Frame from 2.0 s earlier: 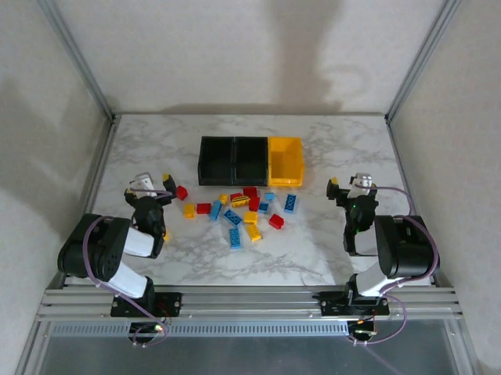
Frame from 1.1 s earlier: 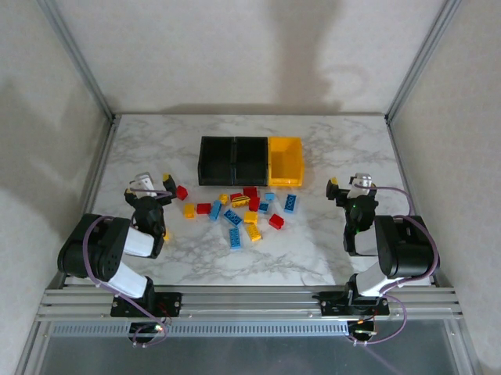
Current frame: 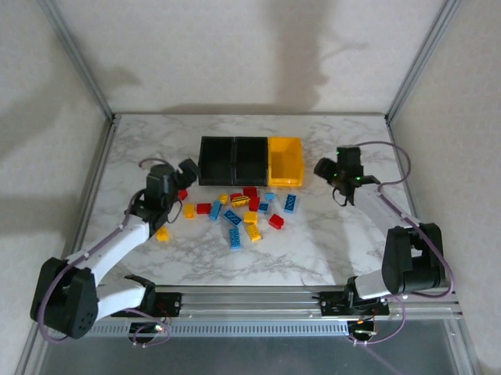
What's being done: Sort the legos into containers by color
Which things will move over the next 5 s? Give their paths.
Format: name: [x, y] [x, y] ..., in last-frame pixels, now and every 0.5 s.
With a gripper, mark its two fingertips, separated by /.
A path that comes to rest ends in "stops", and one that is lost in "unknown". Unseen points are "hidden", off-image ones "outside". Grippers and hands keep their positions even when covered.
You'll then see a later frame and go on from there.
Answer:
long blue lego brick: [290, 203] [290, 203] [290, 203] [288, 188] [287, 172] [284, 164] [284, 164] hidden hidden [284, 164] hidden
robot's left gripper: [169, 175]/[188, 163] [191, 196]/[211, 186] [193, 199]/[214, 189] [194, 200]/[214, 190] [193, 200]/[213, 190] [193, 201]/[213, 190] [193, 202]/[212, 191] [197, 205]/[215, 195] [209, 206]/[227, 198] stops
robot's right gripper: [321, 168]/[337, 178] [287, 194]/[302, 199] [286, 199]/[294, 201] [285, 184]/[292, 185] [284, 152]/[291, 153] [281, 157]/[290, 159] [281, 150]/[295, 153] [273, 176]/[287, 179] [266, 192]/[279, 194] [267, 195]/[274, 196] [270, 183]/[277, 184]

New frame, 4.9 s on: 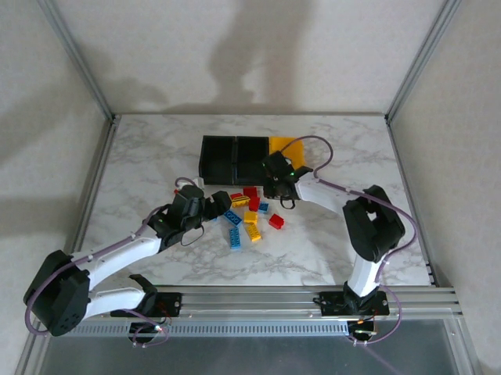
robot's right gripper: [270, 191]/[277, 192] [280, 153]/[288, 155] [279, 151]/[286, 153] [276, 150]/[288, 153] [277, 145]/[293, 149] [264, 184]/[280, 185] [254, 207]/[271, 207] [255, 209]/[270, 208] [255, 208]/[269, 207] [262, 212]/[276, 211] [262, 209]/[277, 209]

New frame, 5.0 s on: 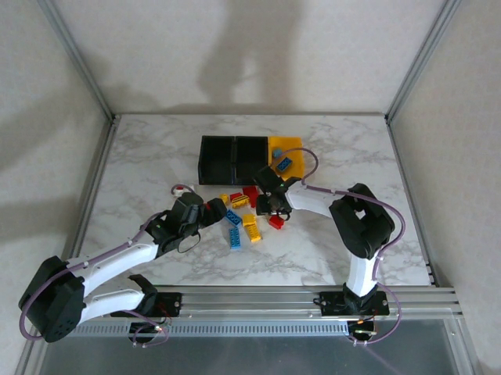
robot's left gripper: [203, 214]/[221, 205] [203, 214]/[221, 205] [203, 214]/[222, 205] [203, 213]/[221, 205] [204, 213]/[222, 205] [208, 206]/[222, 203] [207, 208]/[220, 206] [208, 206]/[219, 205] [209, 209]/[221, 208] [212, 213]/[218, 212] [217, 201]/[223, 200]
robot's right gripper: [262, 209]/[277, 209] [265, 207]/[276, 206] [276, 165]/[288, 166] [278, 162]/[292, 164] [280, 154]/[294, 156] [280, 176]/[295, 177] [282, 179]/[296, 181] [281, 179]/[295, 180] stops

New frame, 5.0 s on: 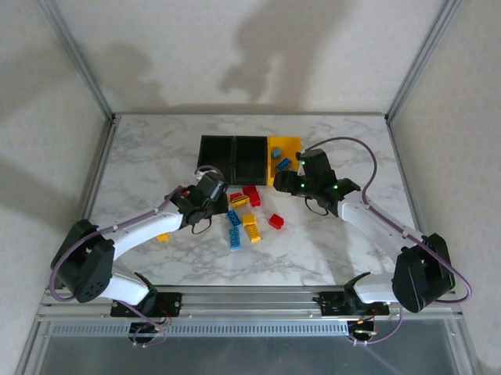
long blue lego brick: [233, 217] [233, 217] [233, 217] [233, 217] [233, 217] [233, 217] [233, 217] hidden hidden [257, 180] hidden
robot's left gripper: [216, 201]/[222, 200] [258, 175]/[263, 174] [280, 164]/[287, 163] [280, 160]/[291, 159] [248, 168]/[263, 167] [220, 207]/[238, 202] [220, 216]/[239, 211] [223, 218]/[238, 215] [229, 211]/[238, 209] [260, 169]/[269, 168] [278, 158]/[287, 157]
robot's right gripper: [277, 181]/[292, 184] [304, 175]/[318, 182] [311, 180]/[325, 187] [311, 180]/[325, 187] [292, 190]/[306, 194] [279, 193]/[295, 196] [280, 192]/[295, 195] [281, 191]/[296, 194] [283, 190]/[298, 193] [291, 188]/[306, 192] [301, 192]/[317, 197]

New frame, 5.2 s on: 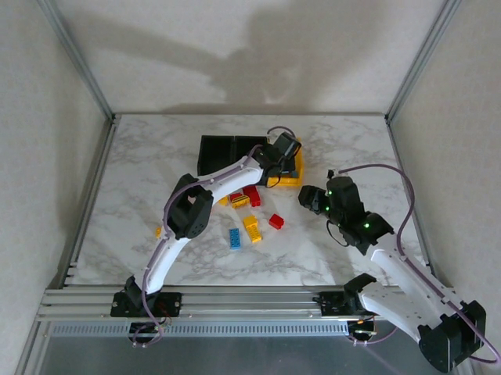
long studded blue lego brick: [235, 238] [235, 238] [235, 238] [235, 238] [235, 238] [235, 238] [235, 239] [245, 208] [269, 167] [280, 155] [279, 154]
robot's left gripper: [281, 161]/[289, 160] [281, 160]/[294, 159] [269, 154]/[285, 153] [224, 181]/[241, 178] [180, 211]/[197, 202] [167, 218]/[183, 207] [166, 220]/[182, 209] [174, 217]/[189, 207] [193, 216]/[208, 208] [199, 215]/[214, 206] [199, 215]/[214, 207]
robot's right gripper: [304, 191]/[320, 196] [307, 192]/[323, 197] [304, 191]/[319, 196] [273, 200]/[288, 202] [235, 226]/[249, 224] [226, 240]/[240, 236] [228, 239]/[236, 237] [235, 203]/[242, 202] [268, 157]/[276, 158] [276, 148]/[284, 150] [273, 146]/[284, 149]

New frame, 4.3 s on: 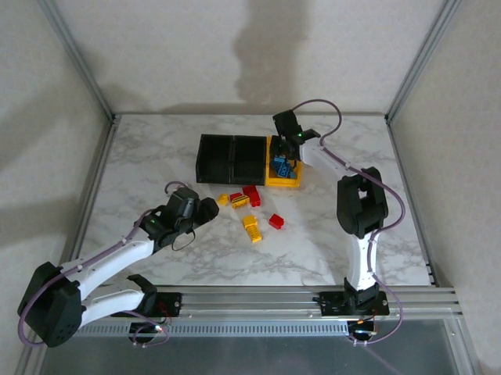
square red lego brick: hidden hidden hidden hidden [181, 192] [181, 192] [181, 192] hidden hidden hidden [250, 160]
robot's left gripper: [198, 215]/[213, 206] [199, 215]/[214, 207] [196, 211]/[212, 202] [180, 205]/[197, 193] [172, 191]/[187, 180] [172, 194]/[187, 183] [175, 194]/[184, 187] [183, 182]/[190, 177] [229, 153]/[236, 149] [243, 154]/[252, 150] [243, 156]/[255, 152]
robot's right gripper: [276, 150]/[284, 151] [275, 148]/[284, 149] [273, 144]/[284, 146] [270, 155]/[285, 157] [242, 189]/[255, 186] [242, 189]/[255, 186] [245, 189]/[258, 187] [248, 190]/[261, 188] [266, 191]/[280, 191] [272, 194]/[286, 194] [274, 194]/[288, 195]

